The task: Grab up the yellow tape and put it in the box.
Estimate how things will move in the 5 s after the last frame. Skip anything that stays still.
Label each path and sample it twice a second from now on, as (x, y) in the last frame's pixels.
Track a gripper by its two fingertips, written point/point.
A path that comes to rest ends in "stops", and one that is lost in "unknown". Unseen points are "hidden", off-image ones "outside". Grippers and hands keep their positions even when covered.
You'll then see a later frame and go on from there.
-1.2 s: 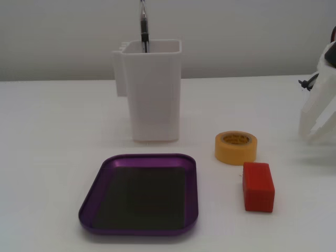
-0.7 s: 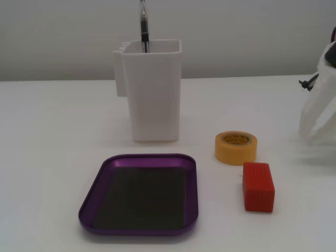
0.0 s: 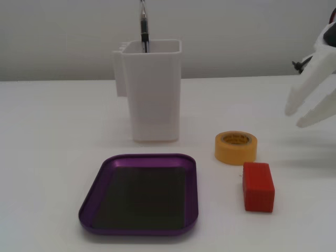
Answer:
yellow tape roll: (236, 148) (236, 148) (236, 148) (236, 148) (238, 147) (262, 138) (282, 105) (217, 103) (166, 142) (164, 165) (162, 171)
white robot gripper: (288, 115)/(298, 125) (267, 119)/(290, 125) (245, 123)/(282, 124) (236, 132)/(280, 129) (242, 145)/(284, 145) (270, 139)/(297, 139) (295, 108)/(311, 110) (231, 106)/(247, 114) (177, 145)/(194, 153) (174, 167)/(190, 173) (173, 166)/(188, 170)

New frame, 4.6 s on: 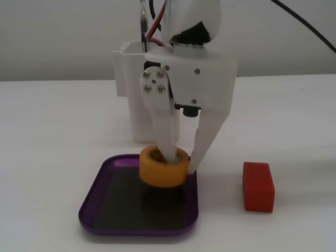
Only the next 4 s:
white robot gripper: (174, 169)/(191, 174) (173, 166)/(188, 170) (141, 122)/(198, 134) (202, 93)/(253, 111) (264, 64)/(308, 87) (279, 100)/(304, 114) (295, 130)/(301, 136) stops

